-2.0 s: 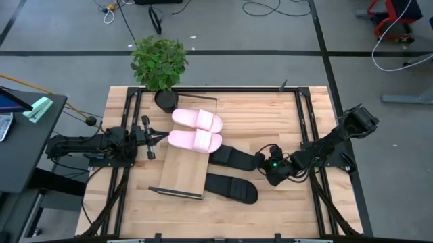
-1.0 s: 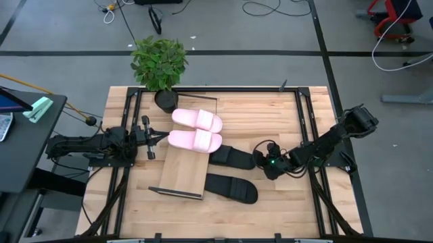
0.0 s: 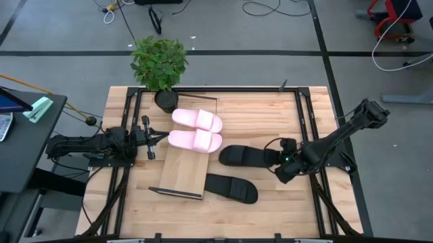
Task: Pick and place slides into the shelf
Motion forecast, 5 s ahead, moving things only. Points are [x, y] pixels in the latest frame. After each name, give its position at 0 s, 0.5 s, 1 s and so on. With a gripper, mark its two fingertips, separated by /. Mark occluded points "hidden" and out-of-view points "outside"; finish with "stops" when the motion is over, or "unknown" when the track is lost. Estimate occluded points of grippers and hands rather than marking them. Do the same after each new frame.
black slide sandal: [250, 157] [232, 151] [215, 147] [199, 154] [183, 161] stops
robot's right gripper: [271, 156]/[273, 156] [269, 138]/[271, 138] [240, 149]/[241, 149] [216, 161]/[217, 161] [207, 165]/[209, 166] [208, 163]/[209, 164] [209, 160]/[210, 160] [210, 159]/[212, 160] [209, 159]/[212, 160] [209, 159]/[212, 160] [207, 160]/[215, 163]

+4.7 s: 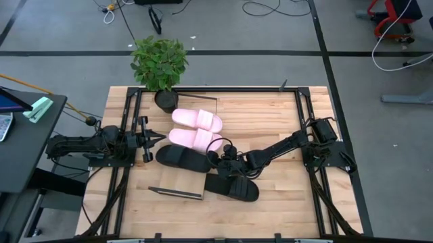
black slide sandal: [185, 159] [185, 159] [186, 162] [189, 168] [190, 168] [188, 167] [187, 168] [188, 164] [188, 160] stops

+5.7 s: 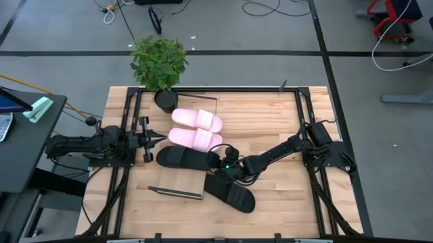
robot's right gripper: [208, 159]/[213, 162] [207, 158]/[215, 162] [216, 157]/[225, 161] [242, 186]/[252, 187] [245, 191]/[255, 190] [253, 186]/[264, 183] [273, 193]/[284, 190] [267, 195]/[277, 191] [253, 200]/[260, 199] [249, 198]/[256, 198] [249, 203]/[256, 203]

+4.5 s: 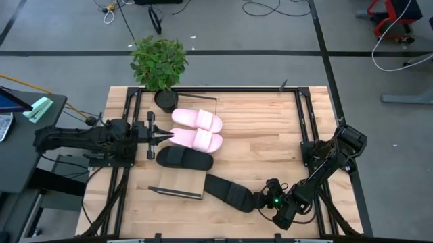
black slide sandal: [227, 192] [227, 192] [227, 192] [227, 192] [257, 179] [245, 166] [233, 152] [222, 147] [209, 146] [200, 145] [192, 141]
robot's left gripper: [174, 134]/[174, 135] [174, 134]/[174, 135] [174, 134]/[174, 135] [174, 134]/[174, 135] [174, 134]/[174, 135] [174, 133]/[174, 135] [174, 132]/[174, 136] [173, 138]/[170, 148] [177, 140]/[174, 150] [177, 139]/[174, 150] [176, 141]/[175, 145]
robot's right gripper: [249, 198]/[256, 198] [249, 203]/[256, 203] [244, 207]/[251, 207] [250, 204]/[252, 204] [277, 188]/[279, 188] [277, 172]/[278, 171] [263, 158]/[264, 157] [252, 147]/[254, 146] [237, 144]/[238, 142] [230, 141]/[231, 139] [229, 142]/[230, 140]

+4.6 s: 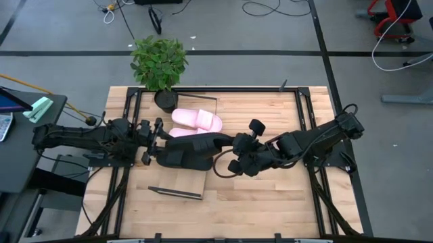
black slide sandal: [198, 145] [191, 141] [184, 136] [166, 117] [155, 114] [183, 129] [210, 128] [237, 128] [239, 129] [240, 131] [241, 132]
robot's left gripper: [177, 139]/[174, 149] [177, 141]/[176, 145] [175, 134]/[174, 139] [151, 124]/[151, 128] [144, 120]/[144, 125] [178, 118]/[177, 123] [213, 114]/[212, 118] [213, 119]/[212, 124] [212, 129]/[212, 134] [212, 125]/[213, 130] [212, 124]/[213, 129]
robot's right gripper: [230, 141]/[231, 138] [229, 142]/[230, 140] [229, 139]/[236, 128] [256, 128]/[264, 119] [257, 121]/[267, 115] [258, 116]/[267, 110] [261, 136]/[268, 130] [268, 129]/[272, 123] [283, 131]/[286, 127] [295, 143]/[295, 141] [297, 155]/[297, 155]

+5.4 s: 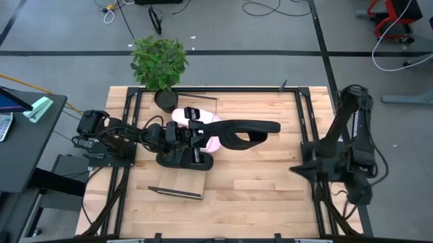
black slide sandal: [241, 132] [241, 136] [241, 132] [241, 132] [240, 133] [237, 135] [236, 136] [239, 134] [242, 132] [242, 128] [240, 122]
robot's left gripper: [212, 124]/[213, 129] [212, 127]/[213, 132] [212, 123]/[213, 128] [212, 123]/[213, 128] [212, 123]/[213, 128] [211, 123]/[212, 128] [213, 125]/[213, 130] [212, 124]/[213, 129] [212, 122]/[213, 127] [213, 123]/[214, 128] [221, 121]/[224, 136]
robot's right gripper: [290, 168]/[290, 168] [267, 161]/[266, 160] [265, 148]/[264, 147] [248, 144]/[247, 134] [242, 130]/[242, 114] [232, 130]/[231, 114] [231, 144]/[225, 129] [234, 143]/[229, 128] [233, 137]/[228, 122] [230, 129]/[229, 123] [229, 120]/[227, 115]

